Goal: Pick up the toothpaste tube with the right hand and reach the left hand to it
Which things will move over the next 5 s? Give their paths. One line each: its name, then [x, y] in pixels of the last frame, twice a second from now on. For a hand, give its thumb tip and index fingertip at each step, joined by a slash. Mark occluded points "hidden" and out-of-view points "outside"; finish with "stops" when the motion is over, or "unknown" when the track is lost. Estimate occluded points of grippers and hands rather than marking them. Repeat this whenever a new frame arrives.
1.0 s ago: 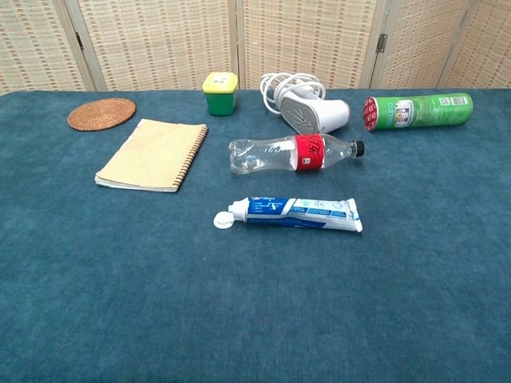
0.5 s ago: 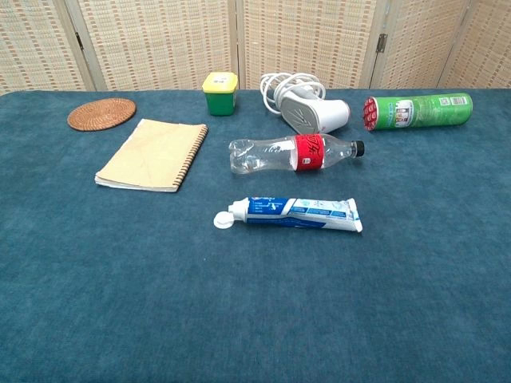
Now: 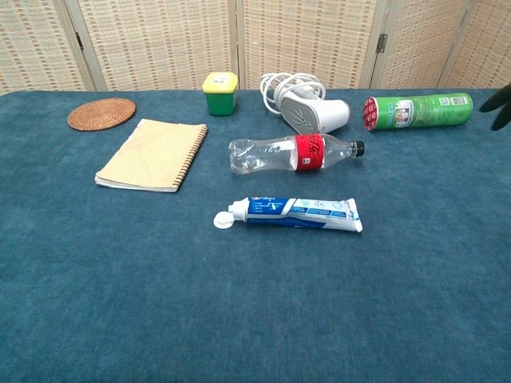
blue and white toothpaste tube: [291, 214] [291, 214] [291, 214] [291, 213] [288, 204] [282, 188] [263, 171] [203, 144] [193, 113] [190, 92] [156, 97]
left robot hand: outside outside outside outside outside outside [8, 0]/[48, 0] [60, 0]/[110, 0] [76, 0]/[130, 0] [80, 0]/[135, 0] [94, 0]/[147, 0]
right robot hand: [509, 180]/[480, 110] [383, 203]/[339, 142] [315, 219]/[285, 179] [294, 224]/[273, 195] [286, 213]/[272, 188] [281, 195]/[271, 167] [263, 179]/[254, 144] [203, 152]/[203, 113] [191, 120]/[195, 85] [185, 97]/[192, 65] [152, 104]/[161, 73]

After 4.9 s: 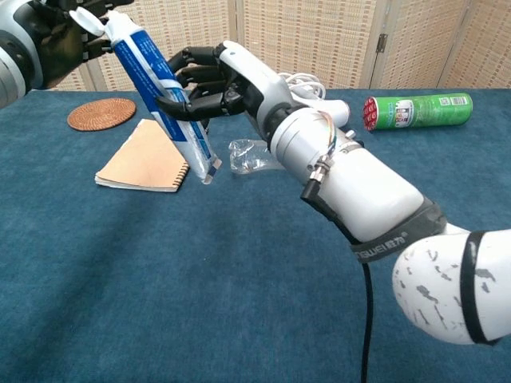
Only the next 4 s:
blue and white toothpaste tube: [161, 95] [144, 107] [145, 124] [145, 127] [147, 130] [146, 133] [211, 158] [265, 198] [277, 221]
left robot hand: [92, 0]/[145, 0] [100, 0]/[154, 0] [104, 0]/[157, 0] [124, 0]/[177, 1] [137, 0]/[189, 12] [144, 0]/[191, 18] [99, 0]/[155, 10] [81, 0]/[127, 19] [77, 52]/[87, 19]
right robot hand: [157, 101]/[165, 69] [141, 116]/[149, 86] [145, 132]/[149, 100] [144, 134]/[148, 100] [145, 136]/[148, 101] [143, 138]/[146, 103] [207, 162]/[201, 132] [266, 198]/[248, 176] [328, 171]/[297, 127]

